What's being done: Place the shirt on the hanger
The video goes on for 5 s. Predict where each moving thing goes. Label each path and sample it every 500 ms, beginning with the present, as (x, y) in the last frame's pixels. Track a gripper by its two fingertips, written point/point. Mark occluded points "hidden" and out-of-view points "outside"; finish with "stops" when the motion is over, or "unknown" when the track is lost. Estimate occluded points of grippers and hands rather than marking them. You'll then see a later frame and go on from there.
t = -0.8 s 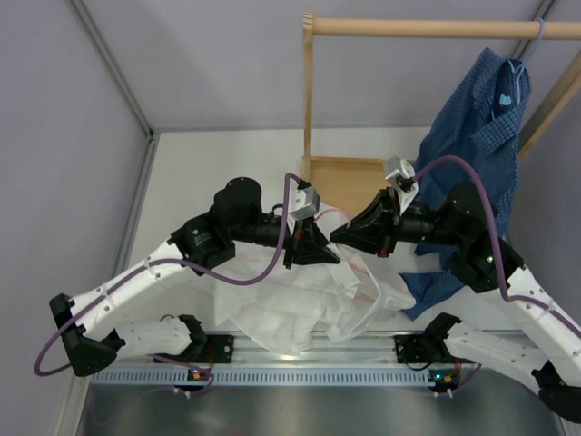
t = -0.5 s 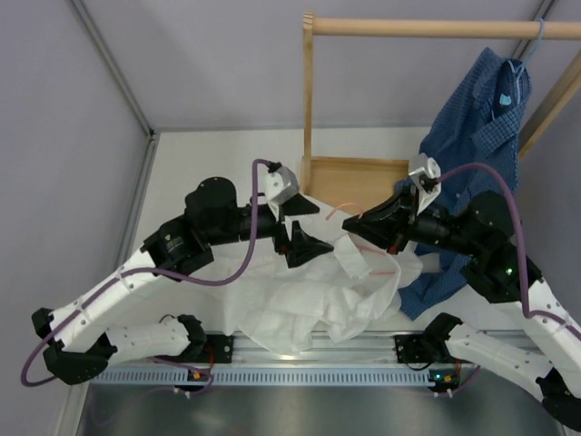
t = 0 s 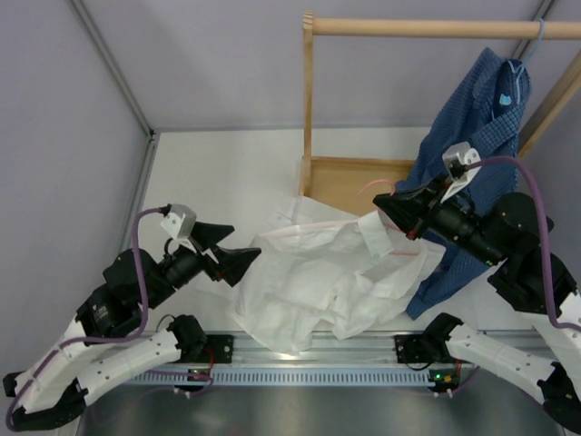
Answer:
white shirt: (325, 276) (326, 272) (324, 264) (323, 259) (326, 266) (330, 278) (330, 283) (331, 288) (332, 295) stops
pink hanger: (370, 235) (373, 226) (379, 214) (383, 205) (385, 216) (388, 233) (387, 243) (387, 251) (380, 263) (374, 272) (372, 264)
robot's left gripper: (235, 227)/(260, 247) (262, 238)/(263, 238) (226, 210)/(226, 210) (220, 201)/(256, 201) (328, 189)/(349, 226) (353, 226)/(359, 266) (347, 227)/(347, 264) (354, 252)/(354, 254) (338, 264)/(338, 265) (336, 271)/(335, 272) (336, 268)/(336, 269)
robot's right gripper: (374, 197)/(374, 197) (382, 191)/(383, 190) (405, 186)/(406, 185) (401, 176)/(402, 175) (403, 189)/(404, 189) (402, 205)/(403, 205) (395, 222)/(395, 221) (390, 224)/(391, 223) (438, 288)/(454, 249) (402, 303)/(404, 270) (396, 281)/(396, 279)

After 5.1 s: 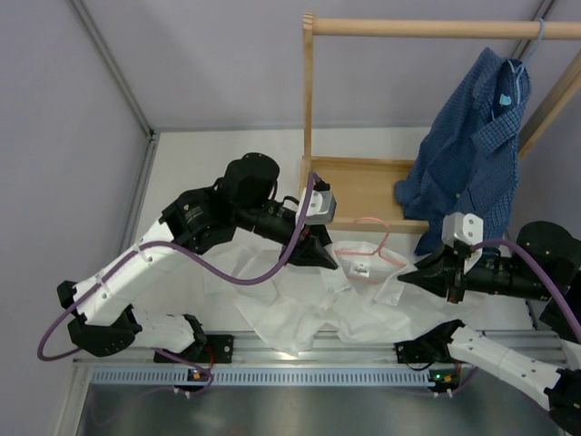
white shirt: (334, 296) (375, 251) (395, 231) (404, 224) (406, 196) (406, 185) (404, 189) stops
pink hanger: (372, 261) (430, 194) (434, 167) (409, 161) (410, 105) (406, 83) (398, 89) stops
robot's left gripper: (339, 257)/(337, 267) (266, 169)/(298, 196) (224, 221)/(257, 238) (205, 224)/(240, 234) (159, 223)/(193, 212) (163, 224)/(197, 213) (161, 224)/(194, 213) (168, 225)/(201, 215) (166, 231)/(199, 223) stops
robot's right gripper: (398, 274)/(398, 272) (432, 224)/(433, 223) (541, 133)/(543, 132) (408, 189)/(410, 189) (413, 126)/(415, 126) (404, 110)/(405, 110) (380, 113)/(417, 113) (431, 179)/(476, 174) (443, 230)/(487, 230) (461, 238)/(507, 241) (467, 239)/(514, 243)

